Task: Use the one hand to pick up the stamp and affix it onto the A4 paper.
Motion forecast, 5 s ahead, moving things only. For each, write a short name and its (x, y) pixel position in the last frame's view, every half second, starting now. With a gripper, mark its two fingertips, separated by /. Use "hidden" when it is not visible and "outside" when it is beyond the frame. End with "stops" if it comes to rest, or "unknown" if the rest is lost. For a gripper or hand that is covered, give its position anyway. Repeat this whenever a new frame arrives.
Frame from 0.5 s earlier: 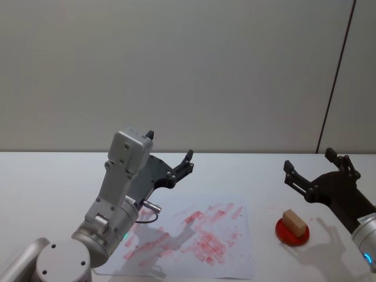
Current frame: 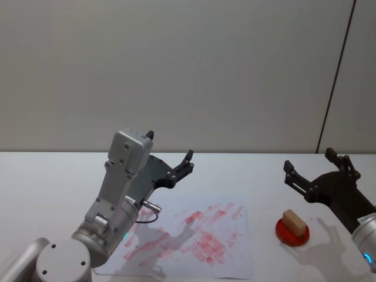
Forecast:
wooden block stamp: (294, 223) (294, 223) (294, 223) (294, 223) (294, 223) (294, 223) (294, 223) (286, 212) (266, 207) (245, 219) (231, 232)
robot's right gripper: (288, 164)/(327, 151) (288, 164)/(327, 151) (288, 182)/(324, 168) (286, 205)/(320, 189) (283, 217)/(315, 201) (282, 223)/(307, 209) (287, 222)/(297, 216) (285, 211)/(293, 207) (257, 200)/(264, 195) (233, 213)/(240, 207) (226, 231)/(232, 226)

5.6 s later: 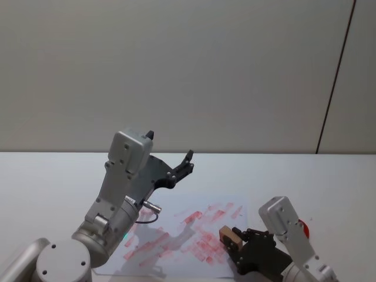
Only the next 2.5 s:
wooden block stamp: (231, 239) (230, 239) (244, 210) (271, 194) (291, 200) (295, 213)
robot's right gripper: (226, 239)/(232, 233) (226, 239)/(232, 234) (236, 213)/(243, 208) (267, 189)/(274, 185) (286, 198)/(294, 194) (291, 211)/(298, 206)

